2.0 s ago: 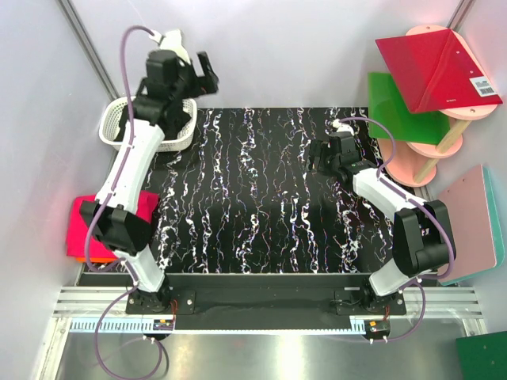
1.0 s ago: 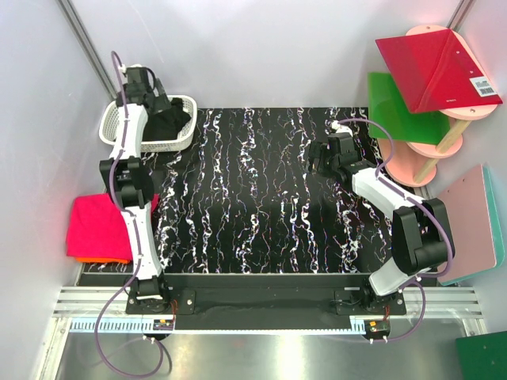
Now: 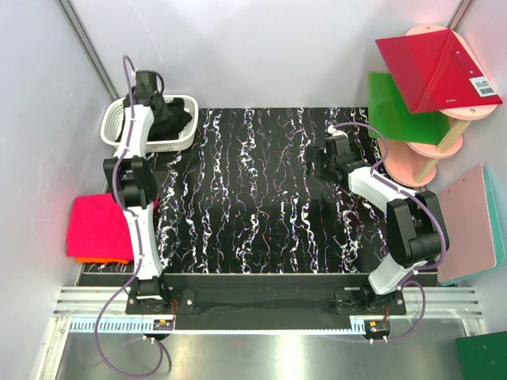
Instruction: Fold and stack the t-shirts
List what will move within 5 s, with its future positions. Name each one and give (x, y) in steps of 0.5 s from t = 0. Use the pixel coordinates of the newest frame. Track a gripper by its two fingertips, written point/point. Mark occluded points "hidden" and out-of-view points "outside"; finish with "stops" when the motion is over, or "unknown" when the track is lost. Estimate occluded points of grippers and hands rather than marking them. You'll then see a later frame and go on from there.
black t-shirt with brush-stroke print: (158, 120) (276, 72) (271, 175) (270, 200) (270, 201) (270, 201) (275, 196) (283, 194) (272, 181) (271, 182) (269, 171)
left gripper: (158, 111)/(154, 111) (230, 53)/(227, 48) (251, 156)/(249, 146) (246, 183)/(244, 160) (233, 173)/(236, 148) (235, 186)/(237, 160) (251, 199)/(252, 176) (258, 197)/(260, 193) (217, 171)/(221, 168) (219, 158)/(222, 156) (226, 138)/(230, 136)
right gripper: (307, 174)/(310, 149) (314, 175)/(316, 150) (322, 170)/(329, 145) (313, 175)/(318, 149) (280, 180)/(282, 154) (277, 172)/(277, 165) (289, 146)/(289, 141) (297, 145)/(297, 140) (312, 151)/(311, 144) (301, 167)/(298, 148) (292, 163)/(289, 140)

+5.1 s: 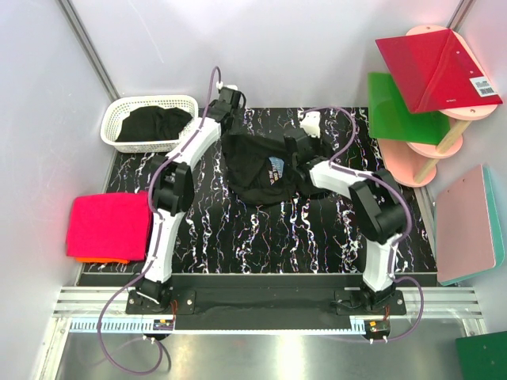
left gripper: (227, 135)/(231, 134) (235, 163)/(238, 139) (234, 168)/(236, 154) (233, 168)/(236, 162) (233, 168)/(236, 162) (229, 165)/(232, 159) (216, 155)/(219, 151) (208, 149)/(211, 145) (204, 149)/(207, 145) (194, 151)/(197, 146) (184, 154)/(187, 149)
right gripper: (291, 162)/(288, 139) (293, 163)/(290, 139) (294, 163)/(292, 139) (292, 164)/(290, 141) (290, 164)/(288, 141) (289, 163)/(287, 139) (287, 157)/(287, 132) (286, 153)/(286, 133) (291, 149)/(290, 143) (306, 142)/(305, 136) (320, 139)/(320, 134)

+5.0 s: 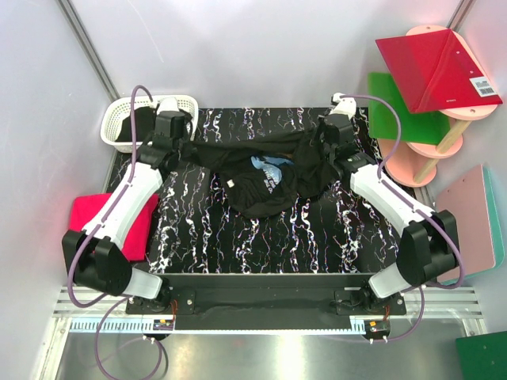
black t-shirt with brush-stroke print: (268, 170) (258, 183) (246, 185) (242, 188) (242, 188) (242, 188) (242, 188) (240, 187) (237, 191) (231, 216) (238, 218)
left gripper: (185, 152)/(187, 147) (180, 167)/(183, 163) (167, 170)/(171, 166) (166, 172)/(170, 168) (168, 173)/(172, 169) (169, 174)/(173, 170) (169, 175)/(173, 171) (165, 171)/(168, 167) (137, 159)/(140, 154) (93, 164)/(97, 159) (94, 163)/(99, 159)
right gripper: (319, 135)/(319, 130) (329, 167)/(327, 160) (339, 165)/(337, 145) (308, 164)/(313, 141) (288, 192)/(289, 165) (279, 208)/(278, 184) (284, 205)/(283, 199) (310, 179)/(309, 173) (351, 176)/(350, 170) (367, 163)/(364, 157) (379, 147)/(377, 141)

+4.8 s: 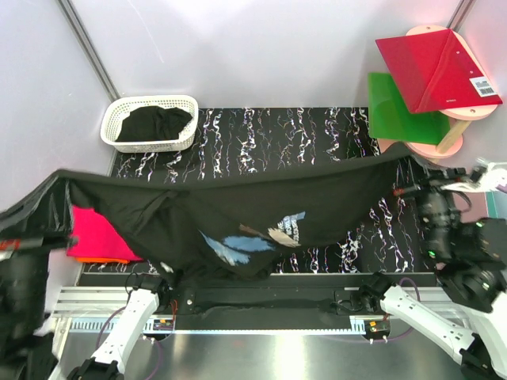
black t-shirt with brush-stroke print: (230, 217) (257, 222) (262, 200) (263, 197) (263, 203) (263, 205) (259, 196) (255, 234) (258, 250) (268, 222) (263, 223)
left gripper: (58, 176)/(63, 172) (179, 132)/(183, 128) (192, 131)/(195, 127) (190, 142)/(193, 138) (190, 157)/(193, 153) (184, 160)/(187, 156) (148, 151)/(151, 146) (75, 217)/(80, 212) (102, 155)/(106, 151) (184, 118)/(187, 114) (202, 144)/(206, 140)
right gripper: (401, 150)/(398, 145) (328, 139)/(327, 133) (323, 137)/(323, 132) (325, 141)/(324, 136) (323, 155)/(321, 150) (329, 157)/(328, 152) (367, 139)/(365, 134) (420, 170)/(416, 165) (412, 157)/(409, 151) (348, 136)/(348, 130) (324, 148)/(323, 143)

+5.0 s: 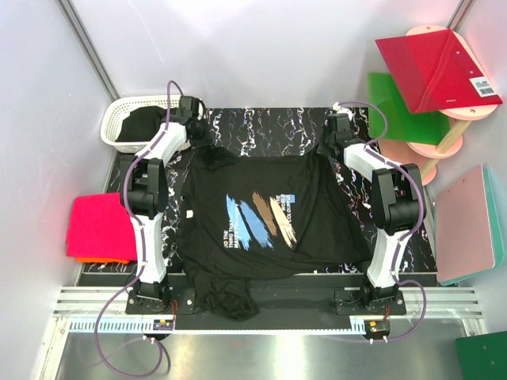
left gripper: (202, 143)/(206, 140) (202, 151)/(207, 136) (209, 164)/(211, 140) (208, 161)/(211, 152) (208, 162)/(210, 148) (209, 164)/(211, 145) (207, 162)/(209, 148) (197, 156)/(201, 152) (193, 167)/(196, 163) (191, 181)/(195, 177) (199, 195)/(202, 175)
right gripper: (324, 148)/(323, 143) (324, 148)/(323, 143) (324, 148)/(323, 143) (324, 148)/(323, 143) (324, 148)/(323, 143) (323, 148)/(322, 143) (323, 148)/(322, 143) (324, 150)/(323, 145) (332, 156)/(332, 151) (335, 165)/(335, 160) (332, 172)/(332, 166)

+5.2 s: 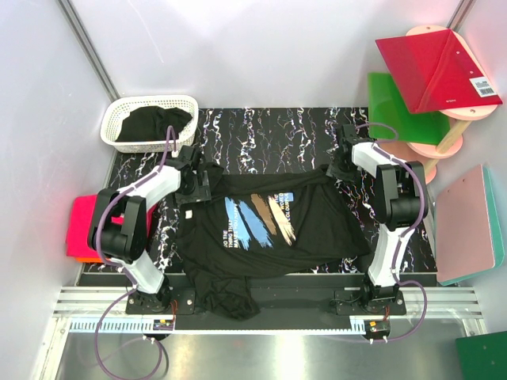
left gripper: (203, 199)/(205, 173) (203, 161)/(208, 141) (212, 161)/(215, 144) (199, 163)/(202, 155) (196, 182)/(199, 178) (190, 184)/(193, 180) (187, 187)/(191, 183) (188, 195)/(191, 188) (191, 204)/(194, 188) (195, 213)/(196, 189) (198, 222)/(193, 196)
right gripper: (330, 173)/(331, 167) (333, 171)/(334, 151) (332, 170)/(335, 149) (330, 171)/(334, 149) (330, 173)/(331, 168) (332, 169)/(333, 164) (334, 171)/(335, 166) (333, 177)/(335, 169) (331, 178)/(335, 161) (327, 179)/(334, 154) (323, 180)/(330, 154)

